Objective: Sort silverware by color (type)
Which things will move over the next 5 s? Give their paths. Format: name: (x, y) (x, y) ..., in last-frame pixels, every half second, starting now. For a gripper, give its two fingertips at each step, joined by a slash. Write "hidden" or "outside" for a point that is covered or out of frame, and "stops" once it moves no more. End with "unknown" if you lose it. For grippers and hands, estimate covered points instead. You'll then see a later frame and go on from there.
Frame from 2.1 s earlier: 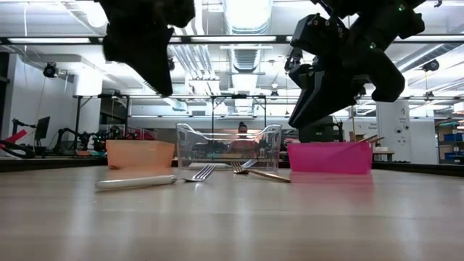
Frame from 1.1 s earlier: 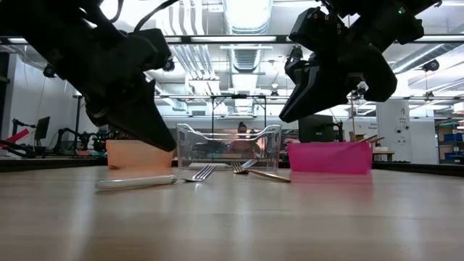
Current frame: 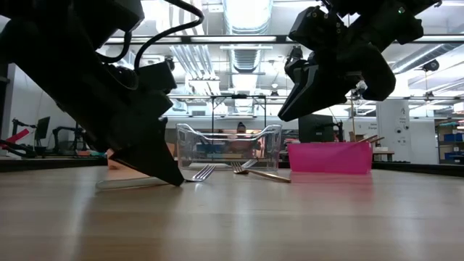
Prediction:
white-handled fork: (156, 180) (158, 180) (164, 171) (170, 178) (170, 178) (170, 178) (170, 178) (170, 178) (173, 178) (163, 158) (168, 114)
robot's left gripper: (168, 184)/(177, 188) (170, 187)/(172, 187) (193, 143)/(194, 143) (200, 90)/(200, 90) (186, 106)/(186, 106) (185, 136)/(187, 132) (183, 164)/(188, 160) (195, 187)/(200, 183) (185, 206)/(185, 205) (177, 179)/(178, 179) (180, 114)/(180, 114)
robot's right gripper: (283, 119)/(281, 118) (283, 119)/(281, 118) (287, 129)/(285, 127) (278, 132)/(276, 131) (254, 85)/(253, 84) (260, 97)/(259, 97) (260, 98)/(259, 97) (260, 99)/(260, 98) (262, 101)/(261, 101) (264, 105)/(264, 105) (264, 105)/(264, 105)

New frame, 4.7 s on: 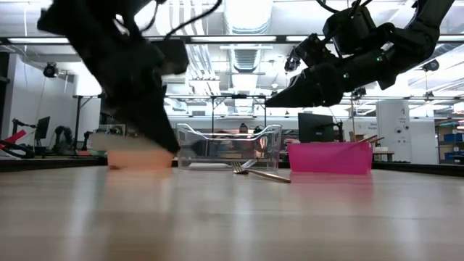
white-handled fork: (154, 145) (178, 93) (204, 89) (217, 104) (224, 130) (223, 140) (219, 144) (217, 150) (216, 158) (218, 165) (218, 165)
robot's left gripper: (175, 153)/(175, 153) (188, 99)/(188, 99) (211, 86)/(211, 86) (228, 103)/(228, 104) (232, 131)/(232, 132) (229, 136)/(229, 136) (225, 144)/(224, 145) (222, 149)/(222, 150) (222, 149)/(221, 151) (225, 138)/(225, 141) (225, 112)/(226, 112)

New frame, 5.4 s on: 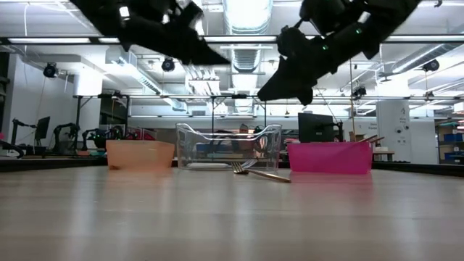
copper fork: (261, 173) (261, 173) (261, 173) (261, 173) (261, 173) (262, 173) (264, 173) (280, 163) (312, 131) (336, 111) (336, 116)
robot's left gripper: (230, 68)/(230, 67) (205, 17)/(206, 17) (181, 15)/(183, 15) (178, 15)/(179, 15) stops
robot's right gripper: (258, 96)/(259, 98) (256, 89)/(257, 91) (253, 111)/(256, 113) (258, 144)/(261, 145) (250, 148)/(260, 150) (245, 170)/(259, 171) (254, 182)/(260, 181) (260, 177)/(261, 177) (297, 135)/(297, 135) (328, 116)/(328, 116) (331, 121)/(331, 121)

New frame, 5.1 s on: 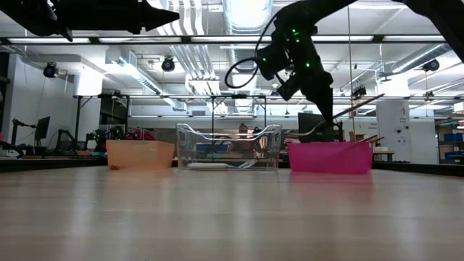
copper fork: (336, 117) (348, 121) (346, 128) (345, 133) (349, 140) (346, 146) stops
robot's left gripper: (178, 18)/(179, 17) (178, 19)/(179, 19) (178, 19)/(179, 19) (178, 19)/(179, 19) (178, 19)/(179, 19) (178, 19)/(179, 19) (178, 19)/(179, 19) (178, 19)/(179, 18) (179, 31)/(180, 28) (179, 20)/(178, 12) outside
robot's right gripper: (332, 121)/(332, 121) (341, 126)/(341, 126) (339, 136)/(339, 136) (334, 139)/(334, 139) (339, 147)/(339, 147) (338, 150)/(338, 150) (338, 147)/(338, 146) (318, 109)/(320, 109) (320, 77)/(321, 78) (353, 81)/(350, 83) (366, 98)/(363, 99)

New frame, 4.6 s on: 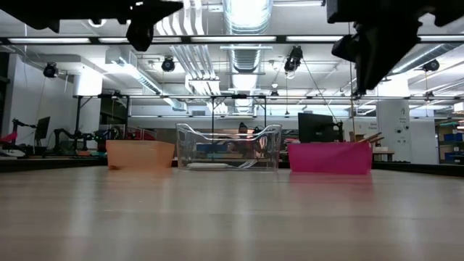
robot's left gripper: (182, 7)/outside outside outside (390, 5)/outside (423, 62)/(451, 58) outside outside outside outside outside outside
robot's right gripper: (367, 88)/(362, 90) (368, 90)/(365, 91) outside outside outside outside/(403, 3) (408, 2)/(403, 6) (406, 1)/(401, 4) (406, 1)/(401, 4) (406, 1)/(401, 5) (403, 3)/(398, 7)

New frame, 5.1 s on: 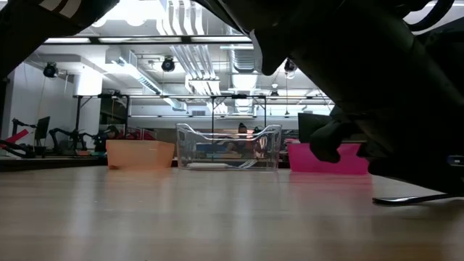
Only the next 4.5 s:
dark metal fork: (445, 196) (451, 196) (407, 187) (326, 134) (259, 76) (206, 42) (158, 70) (142, 105) (136, 119) (136, 123)
robot's left gripper: (463, 186)/outside outside (423, 175)/(424, 175) (354, 133)/(354, 133) (261, 82)/(261, 82) (217, 34)/(217, 34) (161, 75)/(161, 75) (151, 111)/(151, 111) (139, 120)/(139, 120) (141, 133)/(141, 133)
robot's right gripper: (403, 3)/(398, 7) (403, 4)/(398, 8) (403, 4)/(398, 7) (397, 4)/(393, 7) outside outside outside (280, 36)/(280, 36) (279, 54)/(278, 54) (278, 54)/(277, 53)

